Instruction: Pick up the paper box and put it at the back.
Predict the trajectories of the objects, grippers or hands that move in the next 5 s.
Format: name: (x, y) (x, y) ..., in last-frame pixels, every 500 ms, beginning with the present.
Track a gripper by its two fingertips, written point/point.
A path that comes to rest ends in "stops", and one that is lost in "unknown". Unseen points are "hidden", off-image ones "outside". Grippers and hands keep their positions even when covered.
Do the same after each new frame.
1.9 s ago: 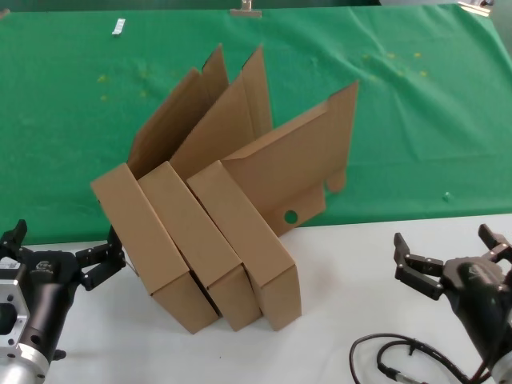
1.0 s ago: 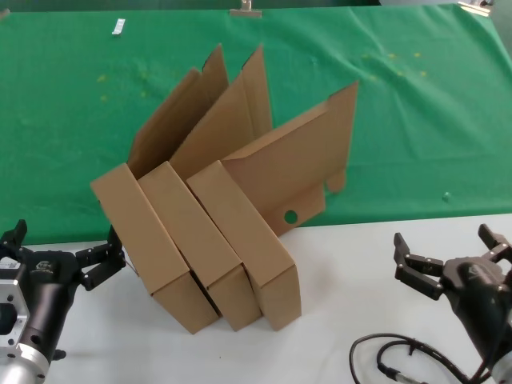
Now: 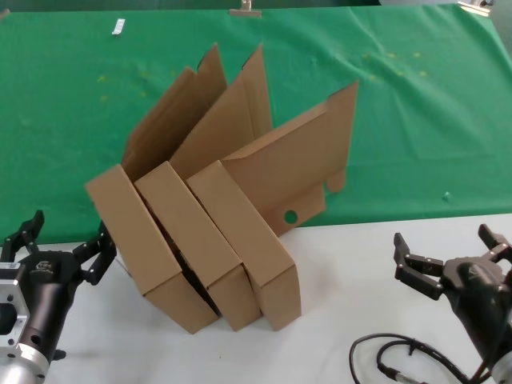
brown cardboard box with open lid: (270, 202) (270, 202) (270, 202) (270, 202) (270, 202) (270, 202) (270, 202) (270, 201) (269, 200) (269, 197) (302, 203)
robot's left gripper: (52, 233)/(114, 235) (70, 229)/(101, 230) (80, 228)/(92, 228) (83, 228)/(90, 228) (75, 228)/(97, 229) (61, 231)/(108, 232) (44, 236)/(120, 238) (37, 238)/(124, 241) stops
robot's right gripper: (396, 242)/(481, 231) (396, 242)/(481, 231) (396, 242)/(481, 231) (396, 242)/(481, 231) (396, 244)/(478, 223) (323, 281)/(376, 215) (299, 353)/(311, 256) (305, 343)/(303, 260) (287, 310)/(293, 259) (271, 307)/(274, 285) (276, 313)/(277, 304)

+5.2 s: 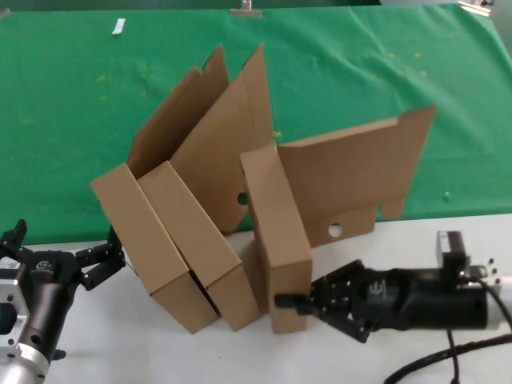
brown cardboard box with open lid: (318, 206) (385, 126) (423, 60) (444, 47) (443, 86) (436, 99) (430, 102) stops
robot's right gripper: (284, 301)/(284, 295) (323, 180)/(324, 173) (403, 50)/(405, 44) (411, 134)/(412, 128) (423, 181)/(423, 176) (413, 192)/(415, 182) (376, 189)/(383, 156) (343, 114)/(386, 68) (393, 91)/(487, 65) (373, 132)/(458, 107) (367, 173)/(445, 151)

